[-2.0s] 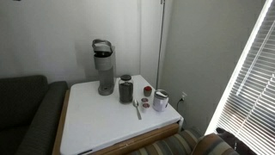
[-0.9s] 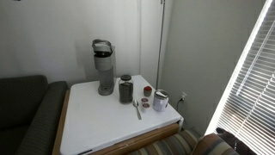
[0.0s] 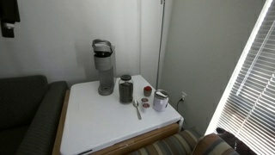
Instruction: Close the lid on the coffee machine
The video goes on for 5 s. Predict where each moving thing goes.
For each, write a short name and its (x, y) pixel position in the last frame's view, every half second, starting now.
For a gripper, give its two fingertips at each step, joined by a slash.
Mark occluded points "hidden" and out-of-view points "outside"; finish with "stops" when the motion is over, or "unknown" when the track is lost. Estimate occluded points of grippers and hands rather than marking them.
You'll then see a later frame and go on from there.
gripper: (10, 37)/outside (44, 34)/(25, 30) (57, 28)/(40, 25) (76, 23)/(61, 22) (76, 23)/(61, 22) (79, 17)/(62, 17) (86, 24)/(69, 23) (89, 24)/(72, 23) (97, 29)/(80, 29) (103, 31)/(91, 31) (101, 32)/(97, 32)

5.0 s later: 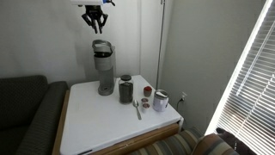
gray coffee machine lid: (102, 46) (102, 47) (102, 48) (102, 50) stops
gripper: (101, 32)/(97, 32) (99, 36)/(99, 36) (99, 41)/(98, 41) (96, 44)/(96, 44) (95, 45)/(95, 45) (96, 45)/(96, 45) (97, 40)/(97, 40) (97, 44)/(97, 44) (99, 45)/(99, 45) stops

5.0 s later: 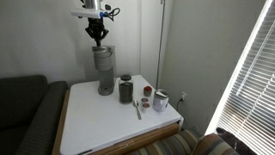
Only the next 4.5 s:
gripper: (99, 46)/(99, 46) (99, 45)/(99, 45) (99, 46)/(99, 46) (99, 53)/(99, 53) (98, 53)/(98, 53) (98, 53)/(98, 53) (98, 52)/(98, 52) (99, 47)/(99, 47) (100, 42)/(99, 42) (103, 42)/(95, 40)

